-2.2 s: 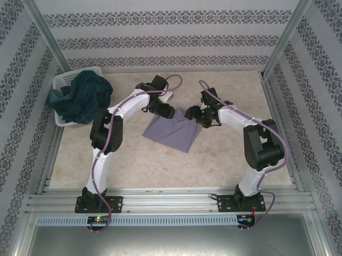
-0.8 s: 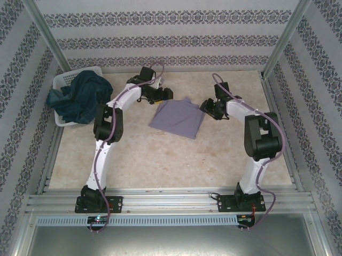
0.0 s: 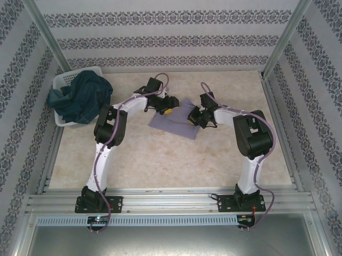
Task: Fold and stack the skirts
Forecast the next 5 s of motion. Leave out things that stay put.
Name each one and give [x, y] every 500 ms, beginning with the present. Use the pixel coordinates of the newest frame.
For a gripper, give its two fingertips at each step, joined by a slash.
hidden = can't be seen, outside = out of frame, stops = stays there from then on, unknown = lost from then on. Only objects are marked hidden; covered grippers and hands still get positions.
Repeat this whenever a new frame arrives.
purple skirt: [178, 118] [178, 118] [178, 118] [207, 104] [231, 95] [233, 95] [236, 94] stops
blue denim skirt: [82, 98] [82, 98] [82, 98] [82, 98] [82, 98] [82, 98] [82, 98] [106, 101] [136, 106] [165, 110] [165, 110]
robot's left gripper: [171, 111]/[178, 107] [169, 111]/[177, 106] [169, 111]/[177, 106] [142, 100]/[153, 92] [100, 105]/[115, 94] [77, 110]/[94, 98] [91, 104]/[101, 99] [104, 65]/[105, 65] [168, 84]/[175, 84] [147, 94]/[165, 92] [131, 109]/[147, 102]
robot's right gripper: [189, 120]/[189, 120] [197, 116]/[206, 122] [194, 124]/[196, 126] [221, 101]/[221, 102] [250, 94]/[250, 94] [252, 89]/[262, 89] [246, 84]/[265, 92] [232, 91]/[246, 102] [225, 91]/[237, 101] [198, 109]/[211, 116] [193, 114]/[206, 121]

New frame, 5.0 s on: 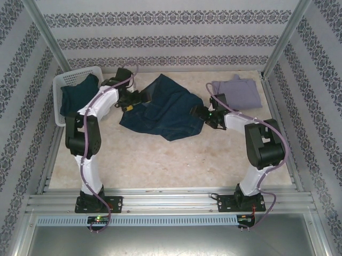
blue denim skirt: [165, 110] [165, 110] [169, 109] [165, 76] [164, 96] [163, 118] [162, 121] [162, 121] [163, 118] [163, 111] [162, 102]
robot's left gripper: [132, 108]/[147, 102] [150, 92]/[161, 89] [159, 90]/[159, 90] [118, 27]/[119, 27] [132, 105]/[132, 105] [130, 142]/[131, 142] [118, 141]/[133, 131] [121, 134]/[133, 125] [131, 149]/[137, 144] [115, 96]/[115, 95] [109, 70]/[109, 70]
robot's right gripper: [193, 113]/[206, 121] [193, 109]/[201, 114] [201, 97]/[201, 97] [211, 43]/[212, 43] [196, 128]/[210, 125] [200, 122]/[214, 128] [195, 105]/[208, 111] [198, 116]/[211, 122] [199, 132]/[204, 135] [214, 97]/[214, 97] [222, 76]/[222, 76]

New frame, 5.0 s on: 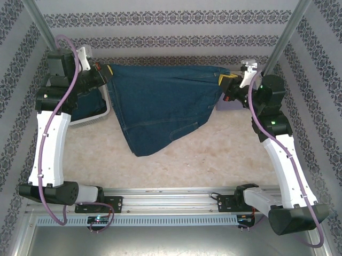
blue denim skirt: [162, 102] [161, 84] [168, 88] [165, 127] [165, 128] [166, 125] [167, 117] [165, 114] [164, 113] [164, 113] [166, 115]
robot's left gripper: [109, 70]/[109, 70] [114, 51]/[114, 51] [121, 84]/[122, 84] [130, 148]/[131, 147] [122, 149]/[136, 140] [126, 149]/[137, 142] [124, 124]/[125, 124] [87, 57]/[87, 57] [93, 75]/[94, 75] [122, 53]/[134, 50] [127, 106]/[145, 101]
robot's right gripper: [222, 76]/[222, 76] [214, 60]/[214, 59] [210, 91]/[211, 90] [202, 144]/[207, 145] [197, 137]/[208, 140] [200, 135]/[207, 138] [207, 122]/[207, 122] [230, 74]/[231, 73] [234, 92]/[234, 92] [203, 72]/[213, 73] [207, 106]/[222, 110]

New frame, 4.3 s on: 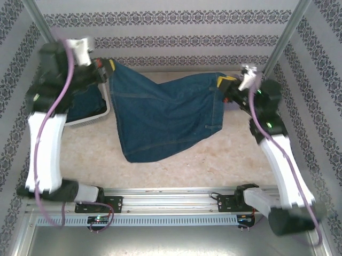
blue denim skirt: [162, 113] [165, 114] [168, 116] [169, 117] [169, 117] [170, 119] [170, 118] [169, 109] [163, 102] [162, 111] [165, 114]
robot's left gripper: [112, 65]/[112, 64] [125, 83]/[142, 79] [130, 139]/[141, 132] [145, 150]/[152, 145] [142, 150]/[149, 145] [140, 148]/[147, 143] [137, 145]/[141, 143] [115, 101]/[115, 101] [85, 59]/[85, 58] [104, 66]/[105, 65] [126, 79]/[131, 77]
robot's right gripper: [220, 79]/[220, 78] [203, 90]/[217, 94] [205, 110]/[220, 113] [204, 112]/[219, 115] [208, 114]/[219, 117] [211, 117]/[211, 118] [210, 124]/[210, 124] [220, 95]/[220, 95] [239, 71]/[239, 71] [213, 79]/[213, 79] [202, 85]/[207, 88]

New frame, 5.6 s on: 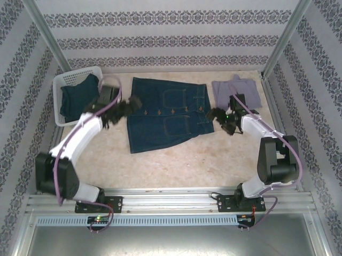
blue denim skirt: [166, 114] [166, 114] [165, 115] [168, 113] [169, 110] [169, 106] [171, 106] [171, 107] [164, 130] stops
robot's left gripper: [123, 115]/[138, 104] [128, 157]/[136, 144] [134, 155]/[136, 152] [126, 145]/[126, 145] [129, 87]/[130, 87] [137, 83]/[138, 82] [133, 89]/[147, 79] [147, 108]/[158, 98] [132, 133]/[144, 123] [125, 129]/[140, 122] [122, 138]/[138, 131]
robot's right gripper: [209, 117]/[222, 127] [207, 122]/[212, 132] [209, 128]/[210, 129] [215, 134]/[215, 135] [216, 103]/[216, 103] [214, 100]/[214, 100] [206, 81]/[216, 93] [194, 96]/[205, 106] [196, 119]/[208, 130] [205, 127]/[214, 131] [201, 130]/[208, 135]

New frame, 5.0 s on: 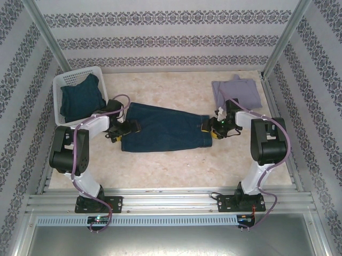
blue denim skirt: [164, 130] [170, 127] [172, 125] [167, 125] [167, 125] [165, 125] [165, 125] [164, 126] [163, 128] stops
robot's left gripper: [122, 138]/[137, 131] [122, 138]/[138, 131] [134, 137]/[141, 133] [144, 135]/[147, 132] [138, 126]/[145, 123] [140, 133]/[144, 130] [130, 124]/[137, 121] [166, 127]/[171, 124] [152, 121]/[158, 119] [138, 125]/[146, 121] [135, 133]/[143, 128]
robot's right gripper: [201, 130]/[208, 135] [200, 127]/[200, 128] [202, 110]/[203, 110] [171, 112]/[171, 112] [176, 110]/[177, 111] [158, 122]/[161, 123] [151, 100]/[166, 107] [157, 98]/[169, 104] [172, 123]/[185, 133] [167, 113]/[175, 113] [164, 118]/[166, 118]

